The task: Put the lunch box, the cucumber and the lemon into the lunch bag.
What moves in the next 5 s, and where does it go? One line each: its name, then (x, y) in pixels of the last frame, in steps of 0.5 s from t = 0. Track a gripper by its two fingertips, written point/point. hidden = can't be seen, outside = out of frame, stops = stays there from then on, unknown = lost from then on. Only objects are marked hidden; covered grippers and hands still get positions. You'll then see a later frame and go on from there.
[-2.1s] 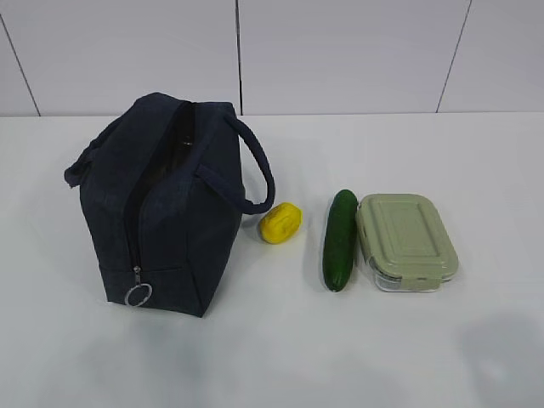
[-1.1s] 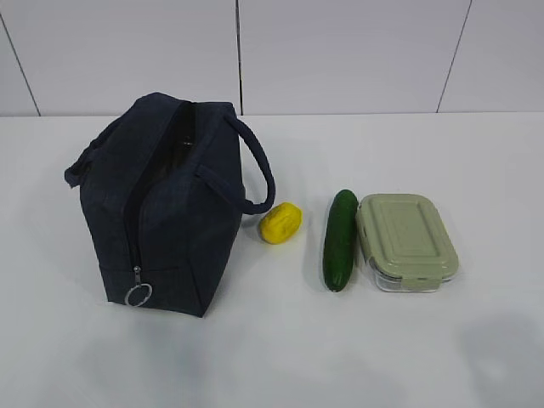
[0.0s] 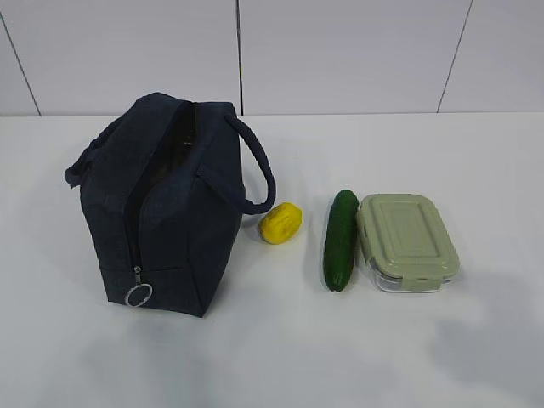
robot's right gripper: outside (520, 296)/outside (392, 211)/(418, 221) (432, 185)/(450, 199) (447, 222)/(469, 229) (447, 216)/(473, 223) (445, 213)/(467, 221) (453, 235)/(477, 244) (436, 224)/(456, 235) (425, 228)/(444, 241) (420, 231)/(437, 245)

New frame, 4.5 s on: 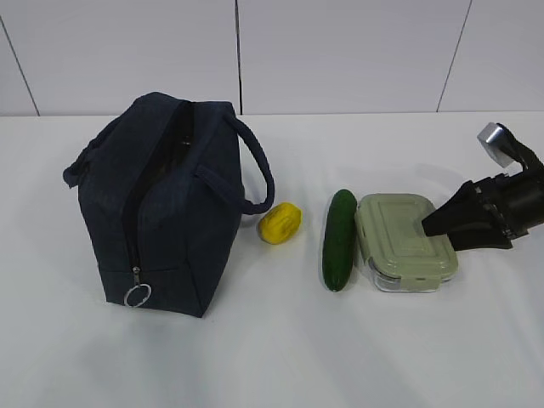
green cucumber: (340, 241) (340, 241) (340, 241) (340, 241) (340, 240) (336, 240) (322, 240) (314, 240) stops
robot's left gripper: outside outside outside outside outside outside outside outside outside (81, 160)/(105, 167) (97, 171)/(115, 176)
robot's right gripper: (425, 228)/(444, 240) (420, 232)/(437, 245) (414, 228)/(430, 243) (410, 230)/(426, 246) (412, 229)/(427, 244) (414, 229)/(426, 240) stops

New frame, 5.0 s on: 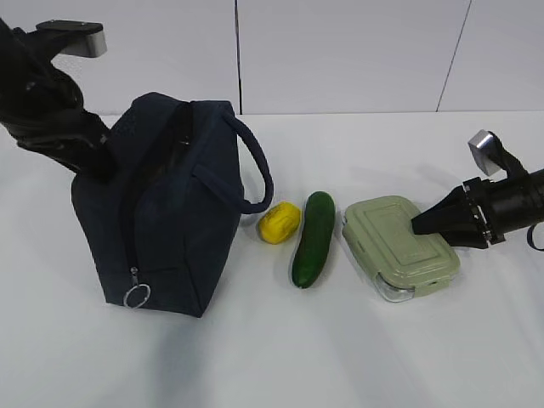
navy lunch bag: (165, 204) (86, 170) (110, 182) (110, 182) (110, 182) (110, 182) (110, 182) (110, 182) (110, 182) (119, 186) (131, 192)
green-lidded lunch box: (401, 247) (401, 247) (401, 247) (401, 246) (398, 241) (399, 234) (403, 216) (392, 188) (339, 151) (287, 120) (258, 132)
robot's left gripper: (97, 171)/(115, 176) (29, 126)/(31, 127) (100, 148)/(102, 148) (102, 149)/(104, 149) (102, 149)/(104, 149) (102, 149)/(104, 149) (102, 149)/(104, 149) (102, 149)/(104, 150) (102, 150)/(104, 151) (116, 156)/(117, 156) (142, 157)/(144, 157)
robot's right gripper: (415, 230)/(424, 240) (415, 230)/(425, 240) (415, 230)/(425, 240) (415, 230)/(425, 241) (414, 227)/(425, 240) (414, 221)/(424, 234) (420, 198)/(432, 211) (410, 171)/(420, 186) (356, 138)/(366, 154) (303, 103)/(314, 121) (275, 113)/(285, 131)

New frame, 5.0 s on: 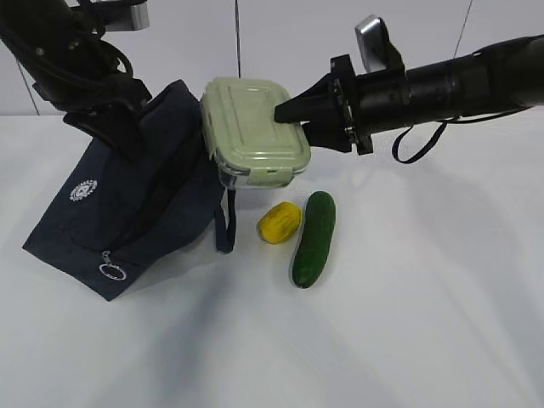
navy lunch bag: (132, 192) (121, 201) (123, 203) (126, 205) (123, 207) (122, 211) stops
green-lidded lunch box: (256, 133) (236, 172) (207, 185) (178, 197) (148, 212) (144, 216) (146, 222) (141, 223) (136, 224) stops
robot's left gripper: (142, 157)/(144, 157) (152, 156)/(154, 157) (162, 153)/(163, 153) (163, 151)/(165, 152) (164, 152)/(165, 152) (165, 158)/(167, 158) (171, 162)/(172, 162) stops
robot's right gripper: (272, 119)/(282, 136) (252, 156)/(263, 173) (229, 165)/(241, 181) (188, 158)/(200, 173) (152, 190)/(166, 204) (150, 204)/(166, 216) (156, 216)/(173, 227) (152, 224)/(172, 240) (213, 165)/(229, 184) (293, 144)/(317, 156) (314, 178)/(345, 184)

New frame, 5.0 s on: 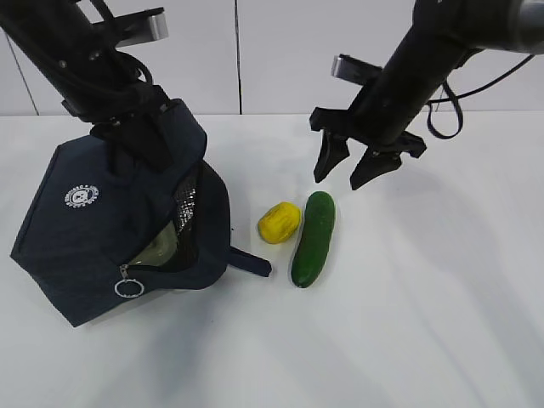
green cucumber: (314, 240) (314, 240) (314, 240) (315, 240) (315, 196) (246, 175) hidden hidden hidden hidden hidden
robot's right gripper: (314, 178)/(345, 184) (300, 206)/(332, 211) (301, 221)/(332, 227) (298, 229)/(329, 235) (301, 190)/(318, 191) (228, 164)/(243, 171) (184, 169)/(195, 180) (145, 175)/(155, 188) (137, 163)/(159, 193) (174, 162)/(196, 188) (251, 153)/(281, 166)

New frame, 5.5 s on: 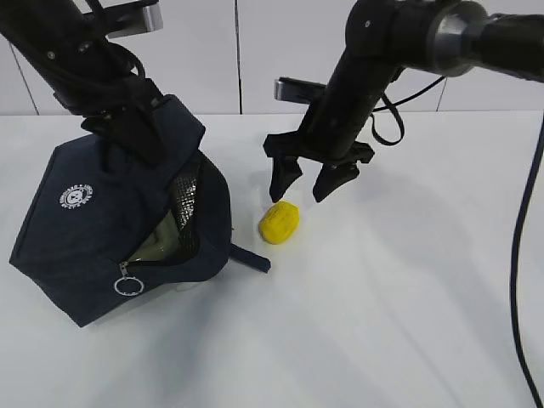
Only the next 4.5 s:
yellow lemon: (280, 223) (280, 223) (279, 222) (276, 219) (247, 197) (205, 170) (196, 173) (177, 191) (174, 193) (173, 194)
robot's right gripper: (272, 198)/(309, 198) (266, 217)/(302, 217) (256, 223)/(292, 226) (263, 225)/(282, 227) (246, 198)/(263, 199) (194, 174)/(210, 180) (186, 174)/(201, 181) (163, 179)/(187, 193) (185, 181)/(211, 192) (209, 192)/(235, 197)

